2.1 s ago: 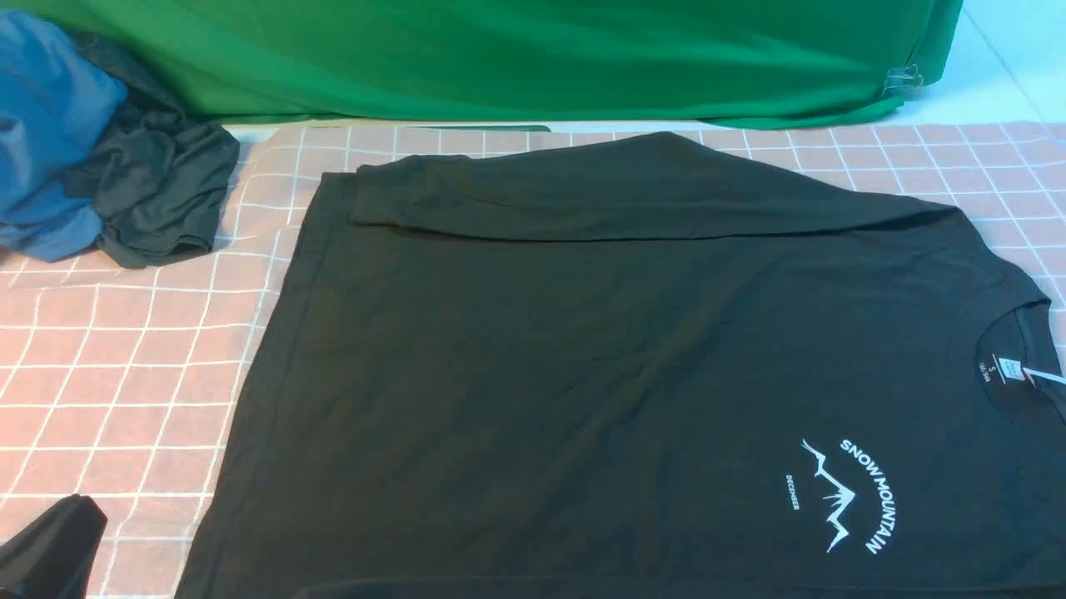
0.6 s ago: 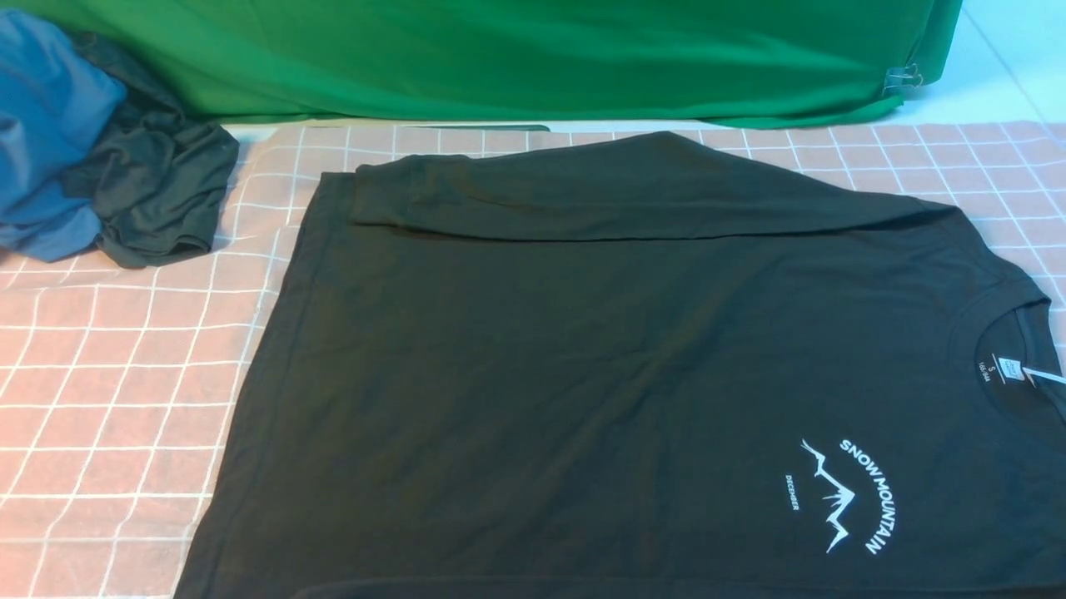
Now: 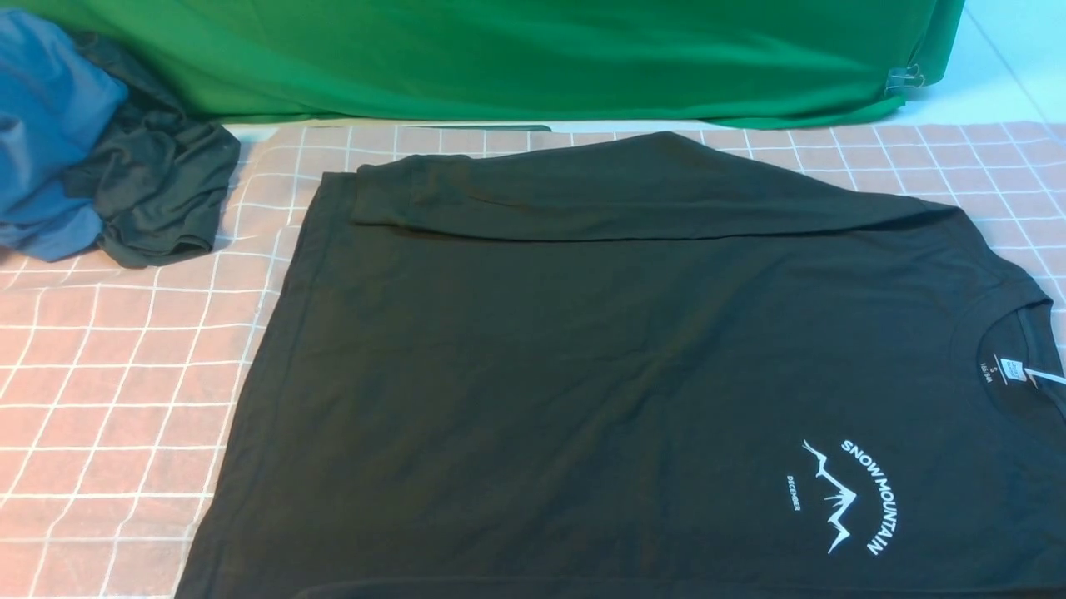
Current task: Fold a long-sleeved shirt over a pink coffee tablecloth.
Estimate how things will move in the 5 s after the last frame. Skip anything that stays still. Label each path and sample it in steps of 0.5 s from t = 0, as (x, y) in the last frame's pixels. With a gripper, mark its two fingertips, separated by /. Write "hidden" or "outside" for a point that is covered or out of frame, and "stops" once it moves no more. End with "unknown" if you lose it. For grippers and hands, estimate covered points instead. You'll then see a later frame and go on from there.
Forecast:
robot's left gripper: outside (65, 325)/(68, 324) (250, 590)/(252, 590) (217, 596)/outside (226, 596)/outside outside outside (232, 587)/(238, 589) (252, 369)/(259, 370) (268, 328)/(274, 330) (295, 305)/(301, 308)
robot's right gripper: outside outside (918, 371)/(922, 369) (879, 389)/(883, 386) (874, 368)/(878, 365) (874, 366)/(878, 363) (874, 365)/(878, 361) (873, 365)/(879, 360) (872, 331)/(880, 325) (872, 322)/(880, 316) (872, 321)/(880, 316)

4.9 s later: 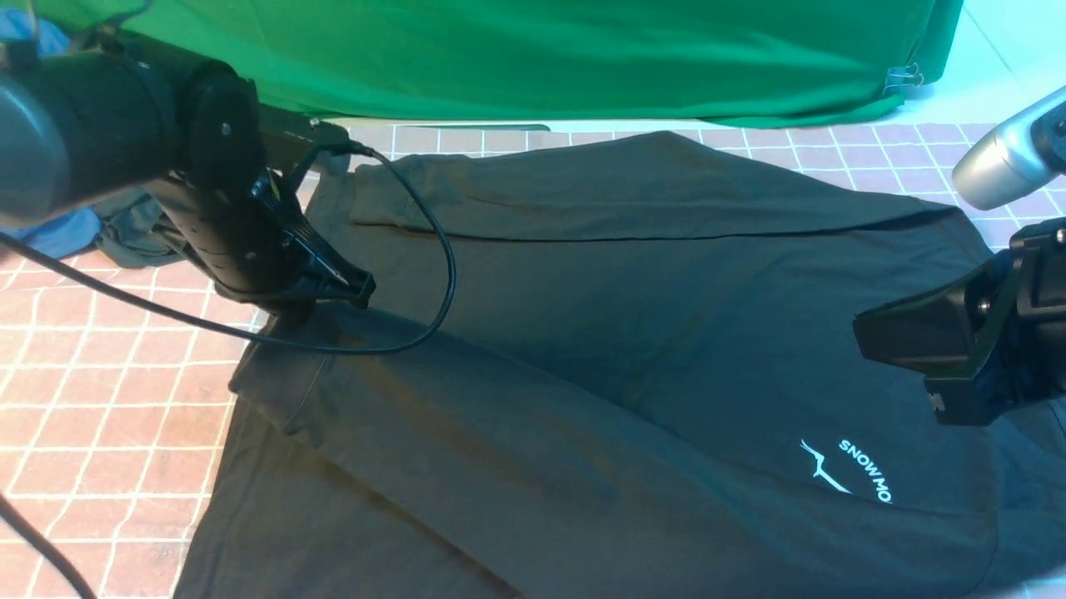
robot's left gripper: (295, 305)/(300, 307) (294, 257)/(327, 268) (328, 142)/(332, 140) (340, 185)/(375, 172) (353, 206)/(390, 195) (369, 198)/(374, 196) (332, 173)/(338, 171) (308, 230)/(314, 229) (264, 367)/(272, 366) (193, 386)/(269, 382) (396, 372)/(398, 372)
robot's right gripper: (872, 321)/(880, 316) (872, 321)/(880, 316) (871, 322)/(881, 316) (871, 322)/(881, 315) (871, 322)/(881, 315) (870, 323)/(882, 315) (880, 314)/(894, 304) (890, 302)/(905, 292) (889, 297)/(906, 285) (961, 234)/(973, 230) (895, 216)/(899, 216)

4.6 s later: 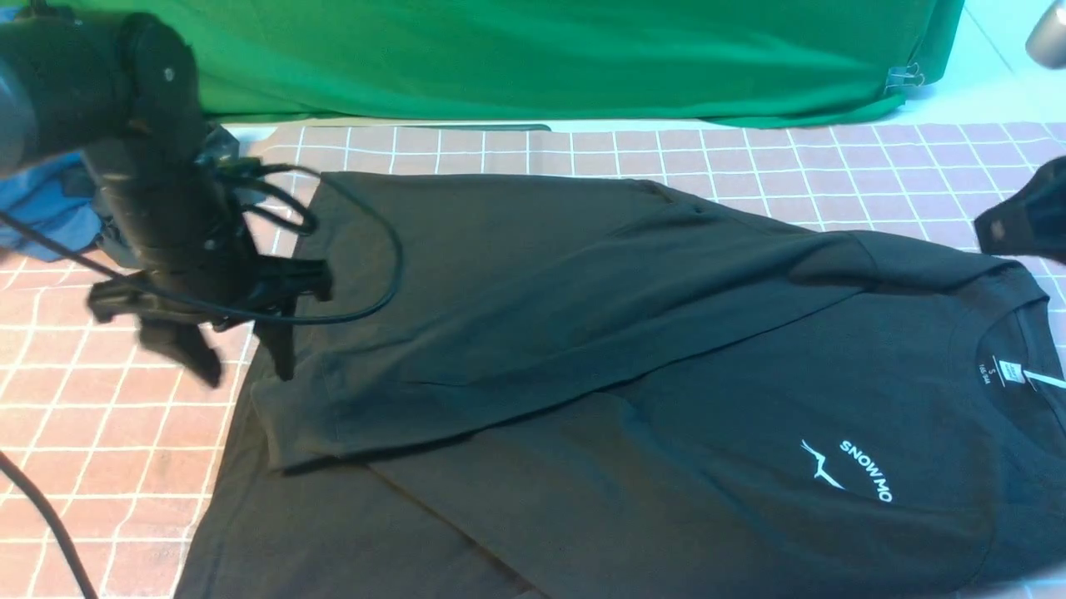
robot's left gripper: (222, 373)/(284, 369) (407, 374)/(409, 374) (416, 394)/(418, 394) (412, 375)/(414, 375) (304, 392)/(306, 392) (206, 587)/(208, 587) outside outside outside (142, 562)/(147, 561) (142, 547)/(147, 546)
robot's right gripper: (993, 223)/(999, 222) (871, 217)/(875, 216) (819, 261)/(822, 261) (857, 196)/(861, 195) (977, 150)/(982, 149) (1033, 363)/(1038, 362) (1022, 349)/(1028, 348) (1017, 340)/(1023, 339) (1013, 333)/(1019, 332) (1018, 421)/(1024, 420) outside/(924, 580)

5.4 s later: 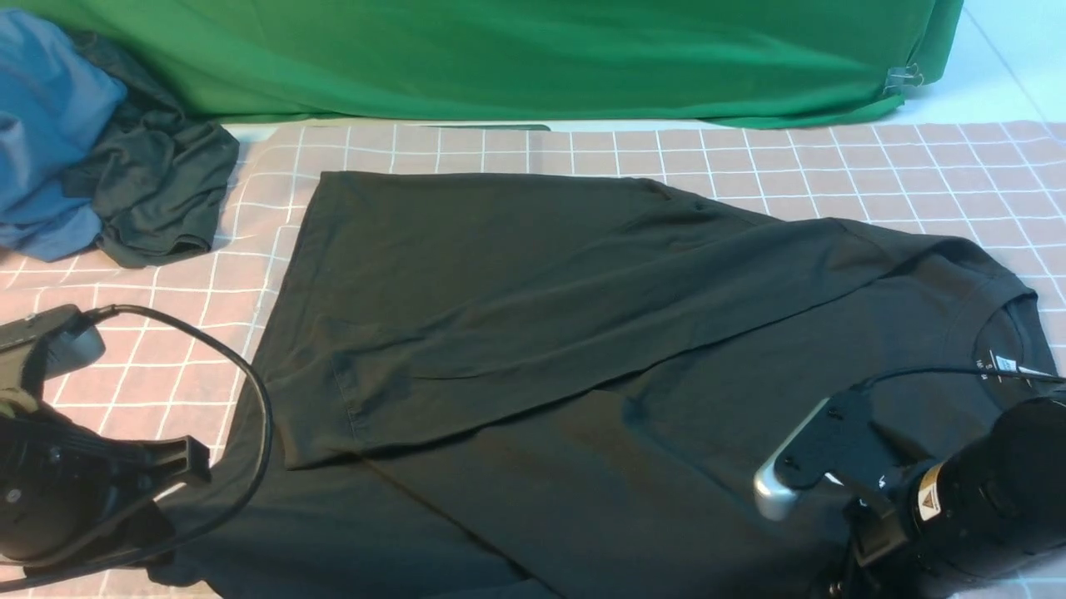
dark long-sleeved shirt: (620, 403) (625, 372) (629, 347) stops
robot's left gripper: (144, 543)/(149, 542) (155, 437)/(160, 435) (194, 376)/(198, 374) (207, 383)/(211, 381) stops
robot's right gripper: outside/(853, 561) (826, 512)/(833, 504) (832, 364)/(839, 359) (825, 299)/(863, 281) (814, 414)/(840, 396) (813, 386)/(843, 359) (796, 330)/(827, 302) (763, 317)/(799, 292) (707, 355)/(711, 352) (788, 313)/(799, 307) (767, 372)/(799, 345)

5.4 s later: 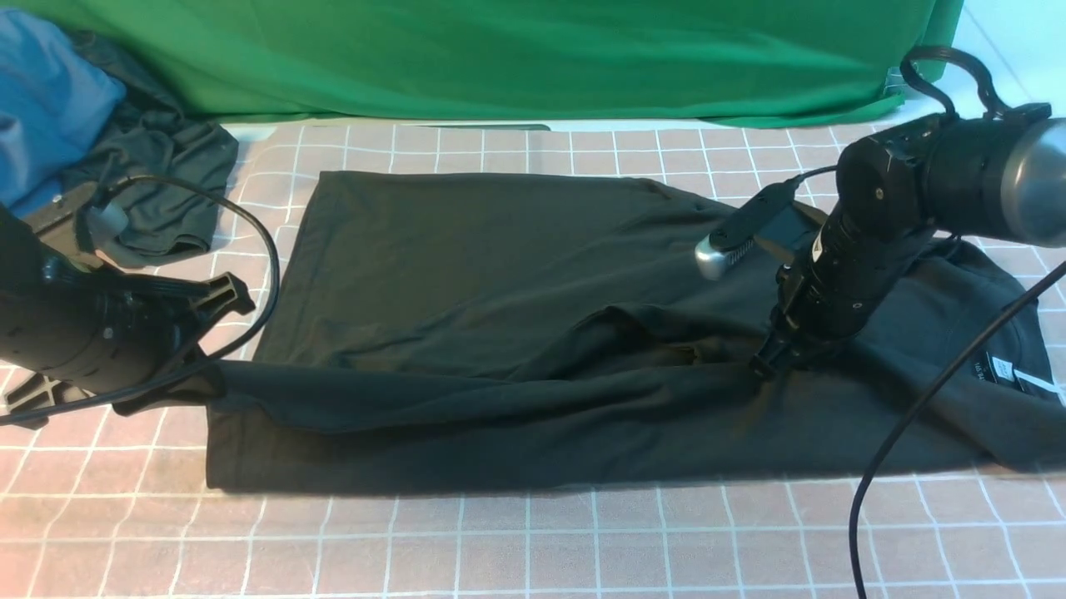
dark long-sleeved shirt: (625, 339) (625, 337) (626, 335) (627, 330) (627, 325) (628, 320) (628, 321) (628, 321) (623, 312) (620, 284) (636, 276)
robot's left gripper: (205, 384)/(209, 382) (201, 365)/(205, 363) (201, 332)/(205, 329) (200, 332)/(204, 330) (201, 280)/(205, 278) (225, 210)/(229, 208) (235, 224)/(239, 222) (235, 228)/(238, 226) (235, 220)/(239, 217) (220, 110)/(223, 108) (263, 114)/(266, 111)
robot's right gripper: (784, 355)/(789, 351) (847, 292)/(851, 289) (791, 345)/(821, 326) (775, 361)/(785, 354) (865, 275)/(869, 273) (905, 199)/(909, 197) (779, 322)/(808, 301) (763, 359)/(789, 334) (793, 295)/(797, 291) (870, 161)/(875, 158) (821, 162)/(826, 159)

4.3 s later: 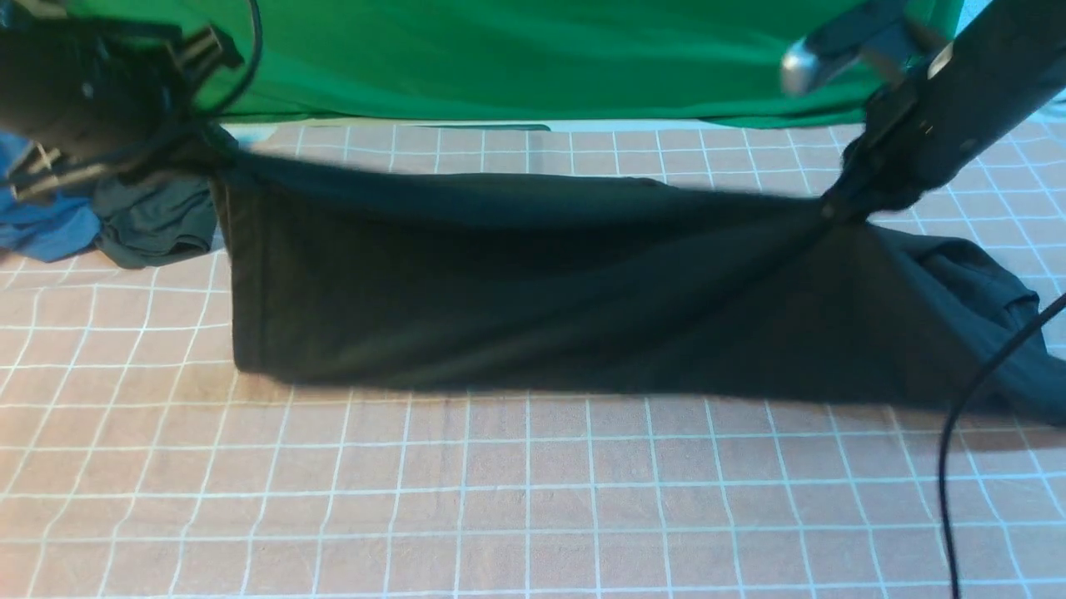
dark long-sleeved shirt: (613, 288) (629, 280) (644, 272) (648, 274) (649, 277) (644, 281) (636, 286) (628, 290) (620, 294) (613, 299) (605, 303)
robot's left gripper: (215, 153)/(219, 151) (247, 110)/(251, 108) (278, 133)/(281, 131) (255, 129)/(293, 104) (263, 260)/(299, 247) (264, 284)/(324, 268) (248, 316)/(252, 316) (142, 352)/(150, 351) (112, 334)/(179, 330) (177, 337)/(226, 328) (266, 331)/(274, 329)
robot's right gripper: (841, 203)/(846, 200) (846, 160)/(851, 157) (804, 179)/(809, 176) (789, 165)/(815, 150) (852, 106)/(858, 103) (848, 121)/(856, 118) (883, 191)/(890, 188) (958, 200)/(971, 197) (888, 250)/(925, 236) (870, 281)/(903, 267) (886, 274)/(890, 273)

